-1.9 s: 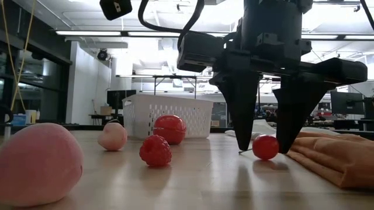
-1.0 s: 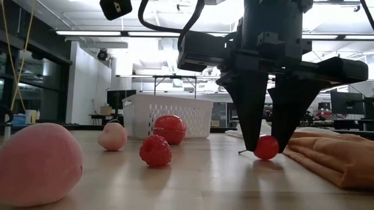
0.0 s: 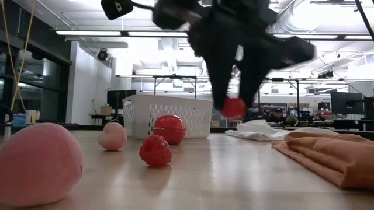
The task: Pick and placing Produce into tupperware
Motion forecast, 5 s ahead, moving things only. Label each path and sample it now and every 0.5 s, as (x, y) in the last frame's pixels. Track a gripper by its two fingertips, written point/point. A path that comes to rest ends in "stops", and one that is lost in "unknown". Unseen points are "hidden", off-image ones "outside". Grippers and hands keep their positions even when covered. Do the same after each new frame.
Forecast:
red cherry with stem: (233, 109) (223, 85) (215, 60) (213, 29) (222, 11) (228, 6) (218, 9) (207, 13) (194, 29) (185, 48) (178, 70)
robot's right gripper: (225, 111)/(242, 115) (204, 70)/(216, 75) (210, 64)/(221, 68) (209, 30)/(217, 36) (218, 11)/(223, 17) (225, 6)/(228, 12) (226, 3)/(227, 9) (205, 0)/(206, 6) (192, 29)/(194, 33) (181, 47)/(184, 51) (174, 69)/(178, 73)

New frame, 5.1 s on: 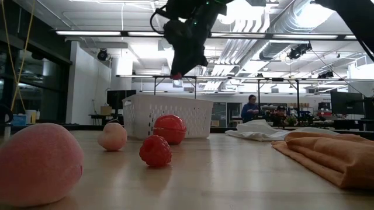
red cherry with stem: (176, 75) (171, 93) hidden hidden hidden hidden hidden hidden hidden hidden hidden
robot's right gripper: (173, 74)/(176, 77) (168, 94)/(171, 96) (165, 104)/(169, 107) (165, 104)/(169, 107) (163, 103)/(169, 107) (162, 78)/(167, 83) (188, 45)/(191, 50) (201, 8)/(202, 17) outside/(213, 3) outside/(219, 6) (250, 24)/(250, 35)

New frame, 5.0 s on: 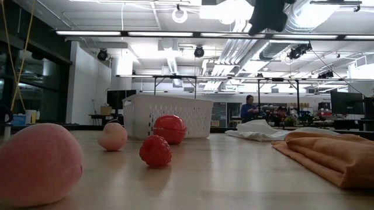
robot's left gripper: outside outside outside outside (126, 4)/outside (141, 20)/(126, 2) (140, 32)/(128, 19) (137, 34)/(123, 22) (136, 58)/(121, 49) (111, 80)/(95, 74) (91, 87)/(73, 79)
robot's right gripper: (250, 24)/(250, 35) (268, 46)/(266, 56) (274, 31)/(272, 42) (285, 28)/(282, 39) (301, 20)/(298, 30) (309, 14)/(306, 24) outside outside/(326, 3) outside/(327, 5) outside/(328, 6) outside/(327, 8)

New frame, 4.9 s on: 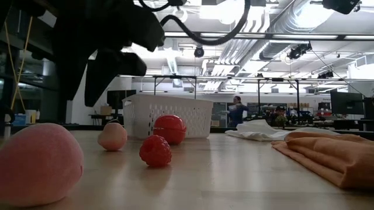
robot's left gripper: (86, 91)/(68, 83) (111, 68)/(95, 57) (146, 36)/(133, 21) (153, 15)/(145, 2) (119, 40)/(108, 27) (111, 72)/(99, 62) (118, 84)/(104, 77) (126, 89)/(105, 78) (130, 96)/(104, 82) (126, 120)/(98, 111) (122, 125)/(89, 120)

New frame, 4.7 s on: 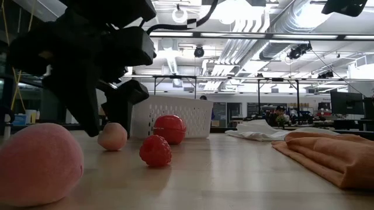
small pale pink peach: (113, 136) (113, 136) (113, 136) (113, 136) (112, 136) (109, 135) (114, 121) (146, 82) (165, 63) (167, 73) (164, 83)
robot's left gripper: (125, 125)/(96, 117) (125, 125)/(96, 122) (130, 121)/(103, 117) (127, 123)/(99, 119) (121, 123)/(101, 119) (118, 122)/(105, 120) (120, 108)/(107, 104) (154, 65)/(146, 58) (171, 51)/(169, 45) (167, 65)/(169, 62) (164, 80)/(167, 78)

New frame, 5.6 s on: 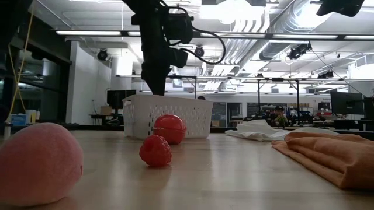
robot's left gripper: (159, 93)/(161, 92) (156, 94)/(158, 91) (151, 94)/(153, 90) (148, 74)/(149, 72) (136, 40)/(136, 39) (120, 24)/(119, 23) (108, 30)/(107, 29) (103, 25)/(102, 23) outside outside outside
robot's right gripper: (323, 2)/(320, 15) (323, 2)/(320, 15) (323, 2)/(320, 15) (323, 2)/(320, 15) outside/(316, 7) outside/(308, 9) outside/(281, 2) outside/(251, 14) (206, 12)/(207, 35) (195, 21)/(195, 46) (191, 48)/(188, 66)

